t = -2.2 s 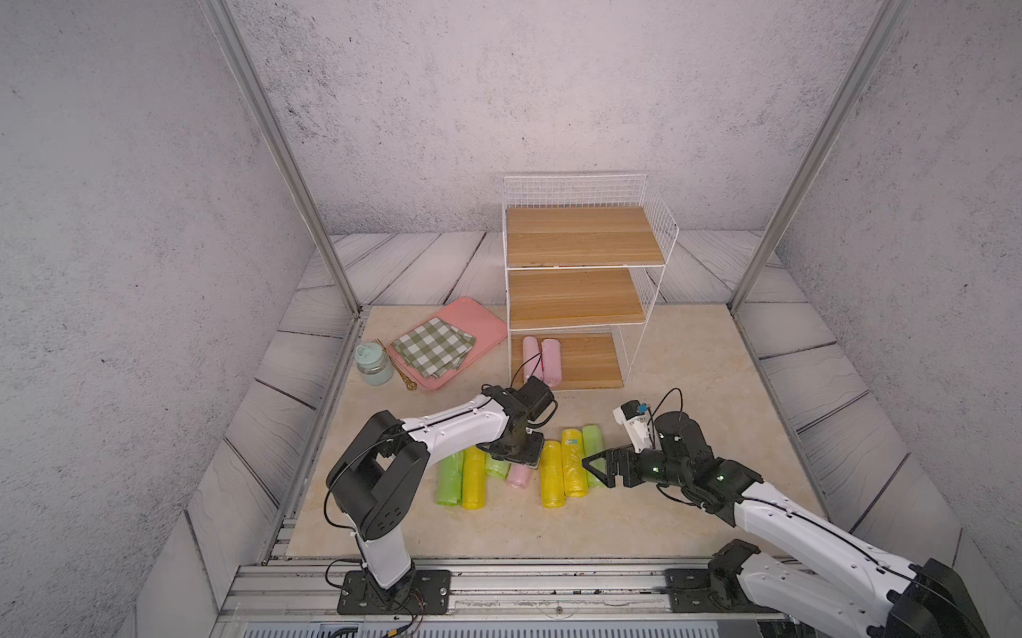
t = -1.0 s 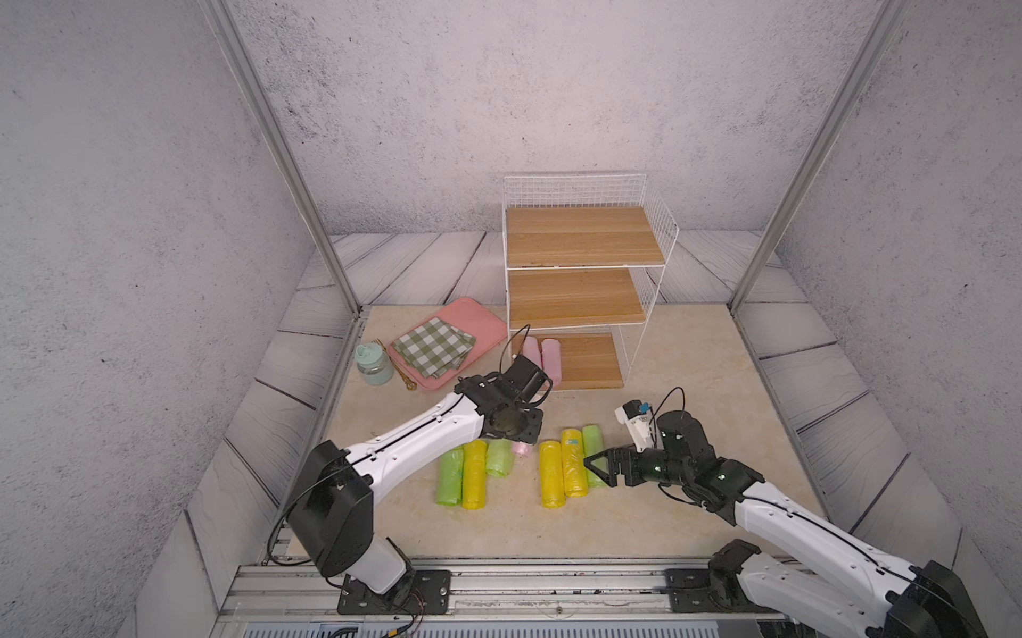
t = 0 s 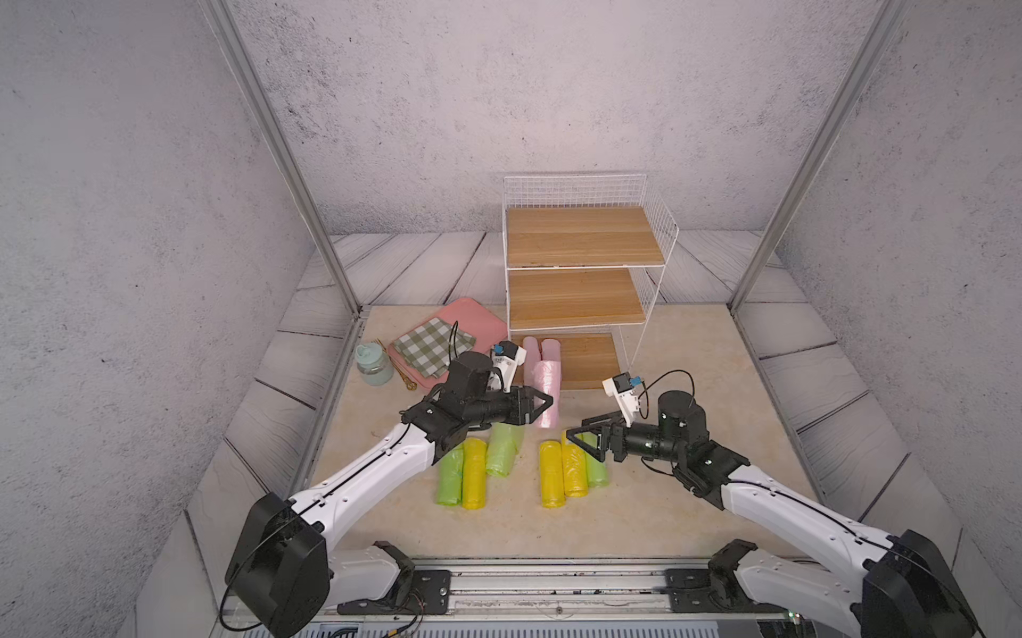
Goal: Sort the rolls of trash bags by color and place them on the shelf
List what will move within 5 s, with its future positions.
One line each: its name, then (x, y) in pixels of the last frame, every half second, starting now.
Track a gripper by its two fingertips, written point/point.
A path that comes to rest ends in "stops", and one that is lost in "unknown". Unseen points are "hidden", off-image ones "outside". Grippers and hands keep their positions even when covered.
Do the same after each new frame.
pink trash bag roll: (546, 394) (555, 389) (558, 391) (560, 391) (561, 393) (567, 396) (584, 397) (601, 397) (598, 387) (589, 371) (581, 360)
robot's left gripper: (539, 399)/(552, 400) (550, 394)/(560, 395) (553, 396)/(563, 397) (554, 395)/(564, 397) (554, 397)/(564, 398) (548, 396)/(563, 399) (522, 392)/(552, 404) (496, 401)/(531, 414) (489, 404)/(526, 417) stops
robot's right gripper: (568, 433)/(582, 424) (562, 423)/(572, 415) (556, 414)/(565, 409) (555, 413)/(561, 409) (556, 414)/(560, 412) (563, 418)/(568, 415) (580, 412)/(589, 409) (600, 419)/(613, 418) (588, 414)/(601, 415) (577, 386)/(588, 389) (570, 371)/(580, 375)

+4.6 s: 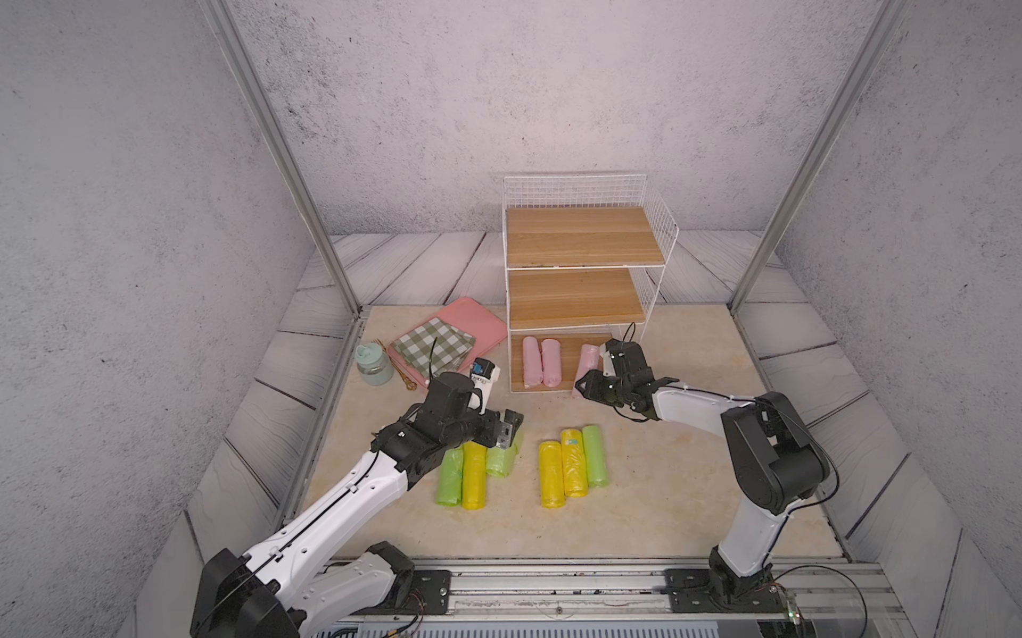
robot's left gripper: (484, 405)/(522, 418) (486, 408)/(523, 421) (486, 408)/(523, 422) (486, 408)/(523, 422) (486, 406)/(523, 420) (482, 400)/(520, 416) (477, 427)/(515, 441) (484, 440)/(521, 454) (487, 443)/(520, 456) (494, 447)/(515, 454) (499, 445)/(514, 450)
robot's right gripper: (576, 385)/(587, 388) (570, 371)/(580, 375) (566, 373)/(578, 377) (561, 374)/(579, 381) (564, 375)/(585, 382) (570, 384)/(596, 384) (591, 412)/(621, 405) (605, 440)/(636, 433) (609, 443)/(642, 437) stops

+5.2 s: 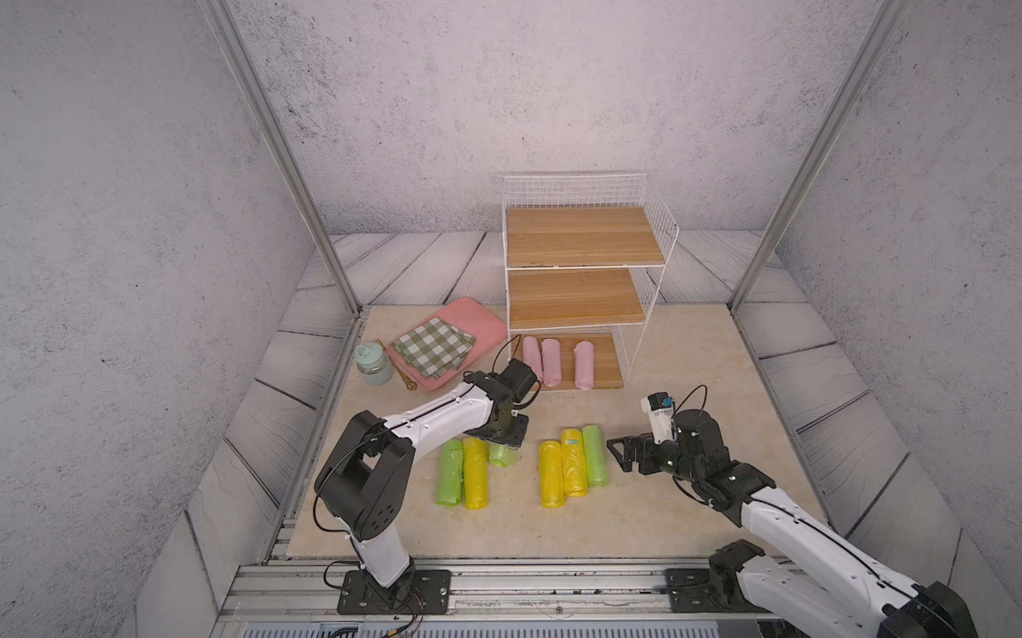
thick pale green trash bag roll: (505, 437) (521, 404) (534, 390) (545, 379) (550, 377) (555, 375) (559, 369) (562, 358) (565, 346) (565, 329) (557, 306)
robot's left gripper: (500, 437)/(515, 442) (513, 406)/(529, 410) (531, 388)/(543, 391) (549, 383)/(558, 386) (557, 381)/(565, 384) (560, 378)/(567, 381) (560, 376)/(568, 379) (558, 376)/(567, 380) (535, 366)/(557, 379) (505, 375)/(533, 389) (497, 387)/(527, 402)
robot's right gripper: (608, 443)/(641, 438) (591, 442)/(614, 434) (578, 426)/(589, 417) (572, 407)/(578, 398) (561, 405)/(565, 397) (557, 400)/(560, 394) (557, 398)/(558, 395) (557, 398)/(558, 396) (565, 389)/(567, 387) (562, 349)/(567, 349) (551, 324)/(556, 327)

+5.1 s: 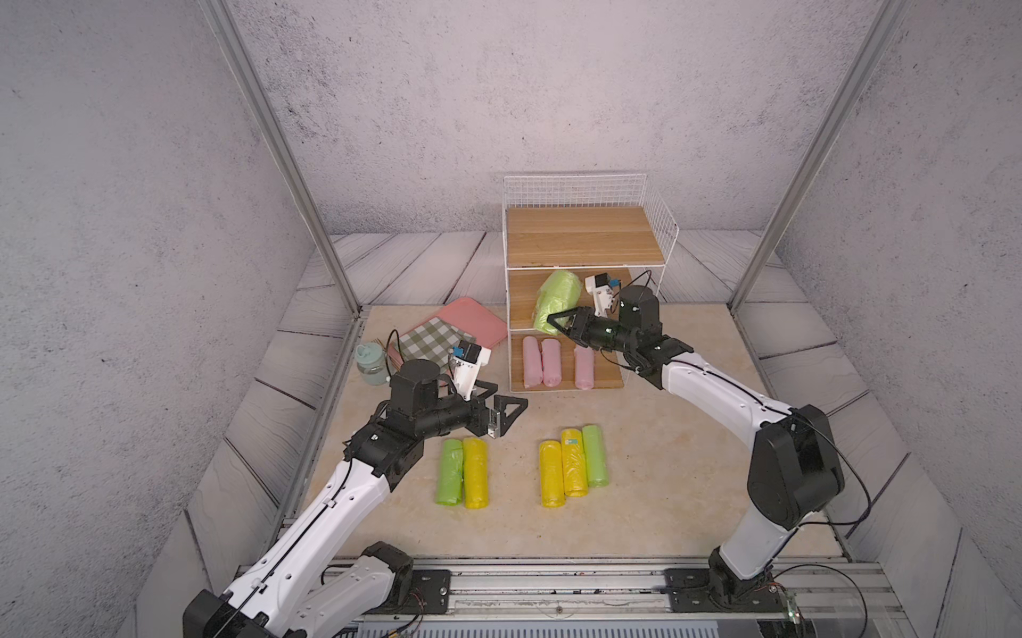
thick pale green trash bag roll: (556, 301) (545, 292) (532, 293) stops
robot's left gripper: (496, 388)/(526, 403) (495, 390)/(525, 405) (494, 391)/(524, 406) (494, 391)/(524, 406) (494, 391)/(524, 406) (494, 389)/(524, 405) (493, 390)/(523, 410) (494, 400)/(522, 424) (504, 414)/(530, 441) (517, 432)/(542, 461) (515, 431)/(540, 461)
robot's right gripper: (548, 318)/(553, 321) (535, 302)/(539, 306) (524, 303)/(528, 307) (522, 303)/(528, 310) (525, 310)/(536, 318) (539, 334)/(557, 340) (572, 379)/(601, 379) (603, 447)/(634, 447) (603, 467)/(633, 469) (594, 469)/(619, 473) (590, 474)/(615, 479)

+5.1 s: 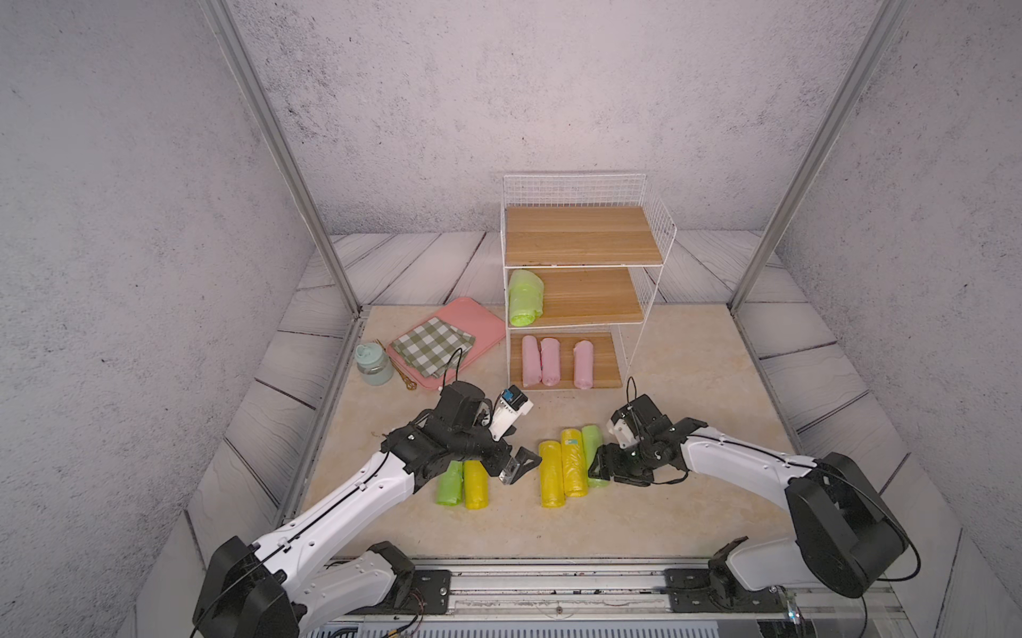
slim green trash bag roll: (594, 455) (597, 452) (606, 431) (592, 375) (578, 319) (560, 298) (554, 293) stops
robot's left gripper: (515, 431)/(540, 461) (514, 432)/(540, 462) (513, 424)/(540, 454) (514, 401)/(543, 432) (506, 376)/(538, 401) (504, 379)/(535, 402) (494, 380)/(526, 401) (492, 388)/(524, 407) (479, 393)/(514, 410) (450, 393)/(492, 404) (432, 405)/(477, 412)
robot's right gripper: (590, 475)/(615, 480) (593, 476)/(609, 479) (604, 459)/(618, 460) (587, 398)/(599, 399) (568, 338)/(578, 342) (549, 315)/(556, 322) (543, 305)/(551, 313) (542, 304)/(551, 314) (542, 303)/(554, 316) (551, 314)/(566, 327) (566, 340)/(585, 341)

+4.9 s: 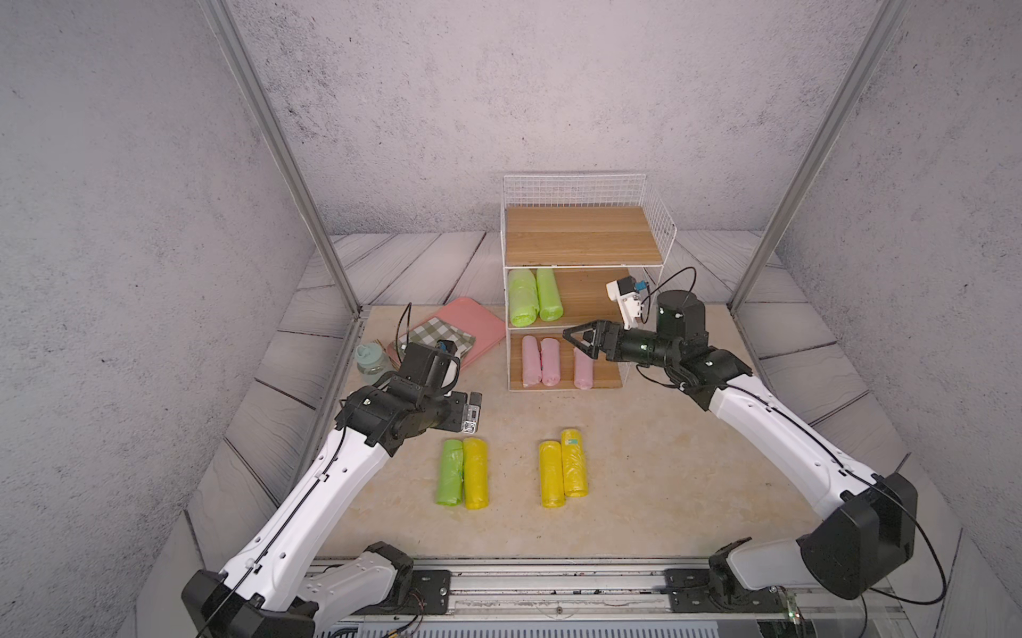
green trash bag roll: (450, 472) (450, 472) (450, 472) (450, 472) (450, 472) (447, 475) (444, 467) (449, 434) (466, 401) (492, 379) (501, 372)
robot's left gripper: (434, 402)/(478, 409) (425, 428)/(470, 432) (424, 445)/(462, 445) (433, 453)/(464, 452) (436, 455)/(462, 455) (436, 459)/(458, 459) (434, 455)/(452, 454) (438, 417)/(456, 415) (457, 373)/(473, 372) (485, 353)/(496, 354) (495, 343)/(504, 345)
robot's right gripper: (564, 333)/(583, 336) (576, 384)/(597, 377) (580, 420)/(601, 412) (580, 430)/(601, 421) (580, 432)/(601, 423) (580, 432)/(600, 423) (580, 431)/(601, 422) (577, 429)/(598, 422) (568, 415)/(582, 409) (547, 396)/(557, 387) (523, 391)/(530, 379)

